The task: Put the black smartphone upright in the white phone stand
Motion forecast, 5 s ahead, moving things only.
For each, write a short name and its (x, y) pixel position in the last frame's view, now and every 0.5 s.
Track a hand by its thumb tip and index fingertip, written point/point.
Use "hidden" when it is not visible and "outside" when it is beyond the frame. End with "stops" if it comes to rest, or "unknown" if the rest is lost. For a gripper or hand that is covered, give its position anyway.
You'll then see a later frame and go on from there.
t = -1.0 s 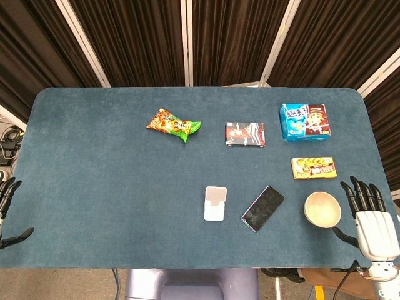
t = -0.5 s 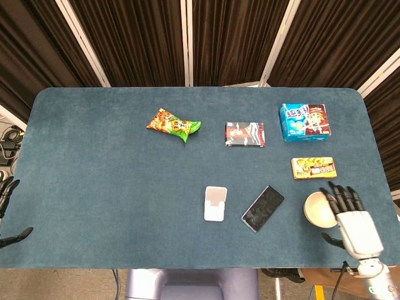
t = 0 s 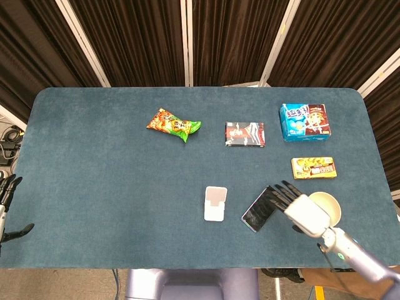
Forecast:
black smartphone: (262, 209) (262, 209) (262, 209) (262, 209) (265, 202) (272, 184) (261, 174) (232, 181) (221, 186) (222, 187) (223, 190)
right robot hand: (293, 227)/(269, 199) (259, 225)/(239, 209) (261, 222)/(240, 205) (263, 221)/(243, 208) (268, 215)/(248, 205) (276, 196)/(254, 186) (270, 182)/(249, 171) (243, 186)/(230, 180) (232, 188)/(217, 183) (234, 189)/(217, 185) (234, 192)/(206, 187)

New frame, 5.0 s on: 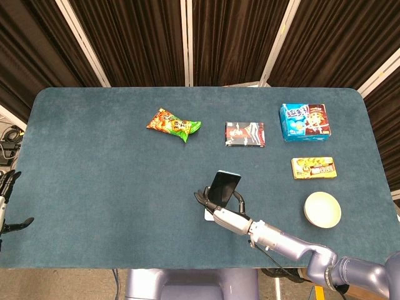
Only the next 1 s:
right robot hand: (234, 192)/(206, 187) (235, 193)/(196, 194) (244, 187)/(204, 183)

